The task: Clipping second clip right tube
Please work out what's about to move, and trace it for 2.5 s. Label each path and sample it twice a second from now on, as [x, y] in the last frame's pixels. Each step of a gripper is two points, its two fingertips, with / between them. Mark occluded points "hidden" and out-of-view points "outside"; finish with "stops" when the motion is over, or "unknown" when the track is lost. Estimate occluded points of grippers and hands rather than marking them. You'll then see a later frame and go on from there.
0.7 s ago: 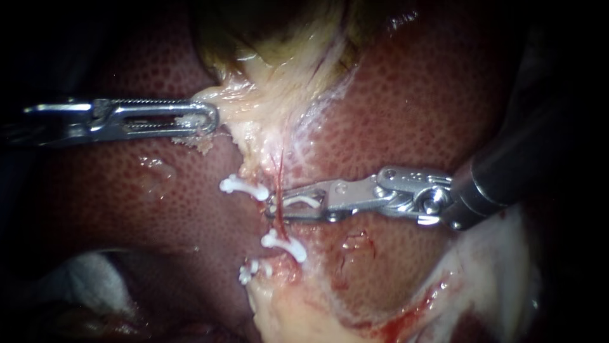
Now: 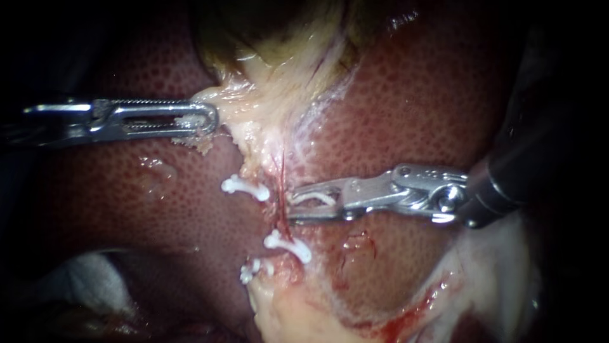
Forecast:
white surgical clip: [311, 203] [314, 205] [317, 207] [305, 216] [294, 226] [285, 233]
right gripper: [287, 194]/[285, 220] [291, 194]/[286, 223] [294, 194]/[286, 227] [280, 205]/[275, 237] [266, 215]/[263, 247] [255, 224]/[254, 255]

